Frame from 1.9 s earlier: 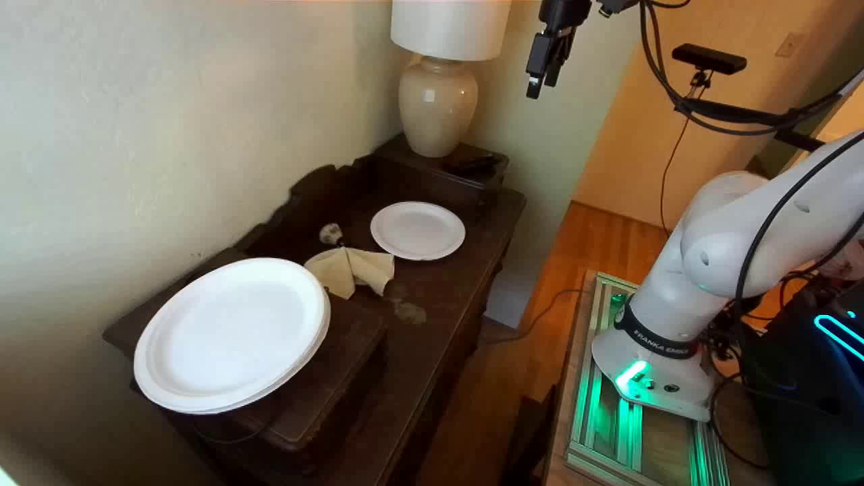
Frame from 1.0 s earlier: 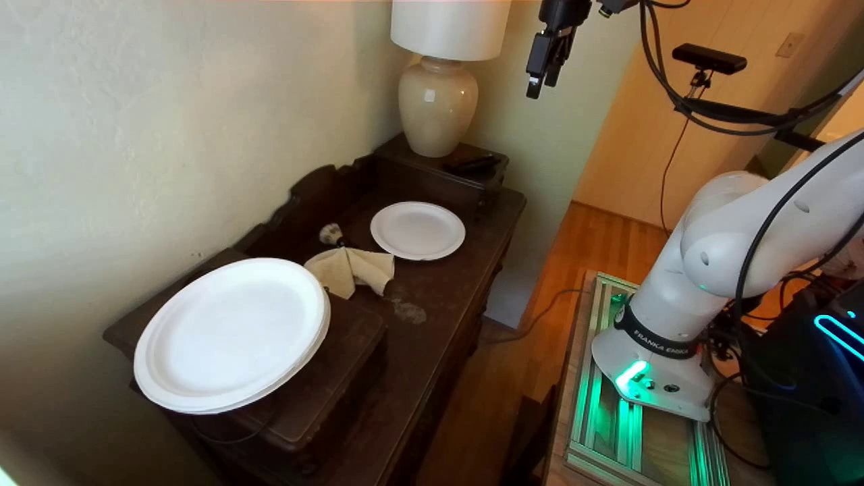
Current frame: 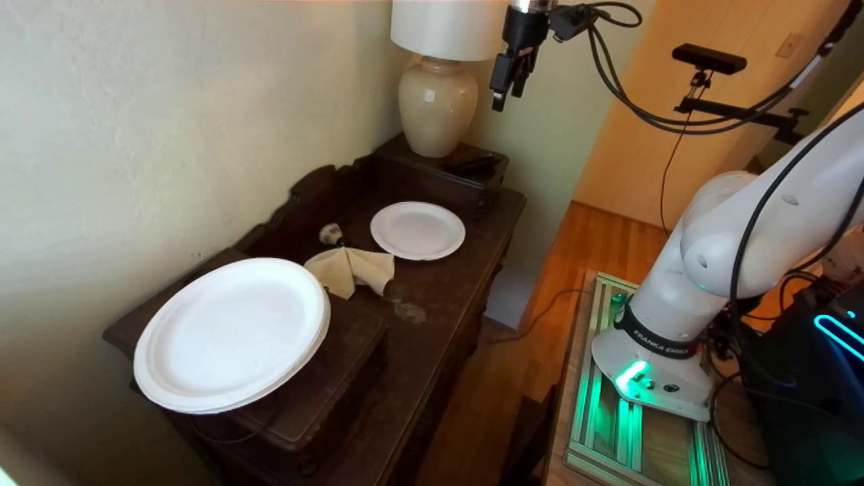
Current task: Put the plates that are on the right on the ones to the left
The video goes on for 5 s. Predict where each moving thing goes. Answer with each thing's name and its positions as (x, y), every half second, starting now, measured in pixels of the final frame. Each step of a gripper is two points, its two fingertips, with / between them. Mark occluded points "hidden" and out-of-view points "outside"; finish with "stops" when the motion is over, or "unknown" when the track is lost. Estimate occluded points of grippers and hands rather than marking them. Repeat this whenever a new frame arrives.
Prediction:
gripper: (517, 95)/(499, 109) (483, 127)/(465, 141) (450, 142)/(431, 158) (448, 143)/(429, 160) (425, 176)/(407, 196) (407, 195)/(382, 212) (409, 202)/(384, 219) (401, 209)/(377, 227) (393, 219)/(368, 236) (389, 225)/(364, 242) (393, 229)/(369, 246)

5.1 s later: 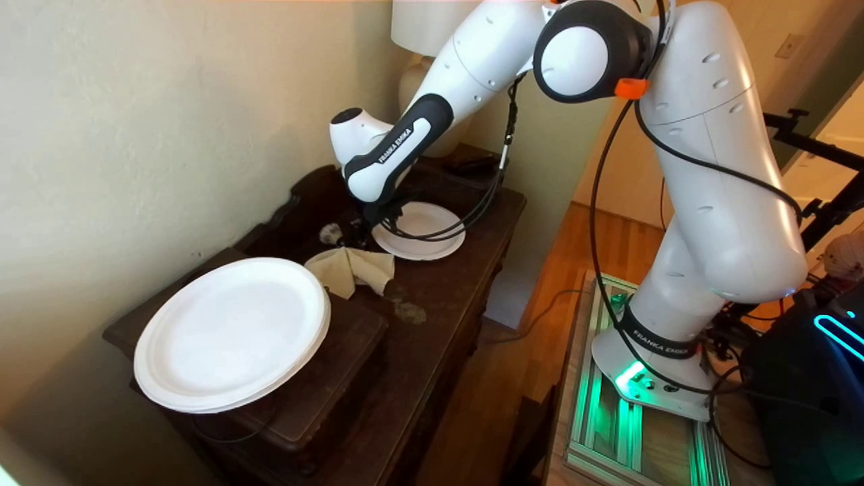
gripper: (394, 230)/(370, 247) (397, 231)/(377, 246) (403, 224)/(386, 239) (405, 217)/(389, 234) (407, 217)/(389, 236) (402, 223)/(382, 244) (404, 226)/(388, 245) (401, 234)/(394, 244) (400, 236)/(397, 240) (398, 231)/(397, 233) (386, 243)/(385, 245)

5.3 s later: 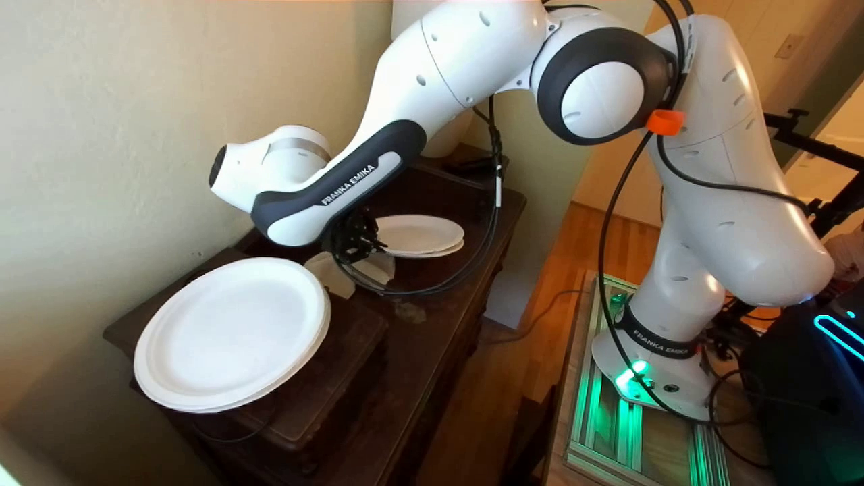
stack of white paper plates: (414, 235) (412, 228) (409, 219) (394, 189) (343, 163) (304, 202) (265, 241) (228, 285) (203, 312) (196, 313) (194, 312)
gripper: (384, 246)/(383, 248) (379, 245)/(378, 247) (380, 241)/(379, 244) (389, 226)/(389, 228) (336, 204)/(336, 206) (304, 233)/(304, 235) (288, 259)/(290, 262) (269, 299)/(271, 300) (257, 326)/(268, 332) (263, 261)/(294, 294) (268, 246)/(303, 297)

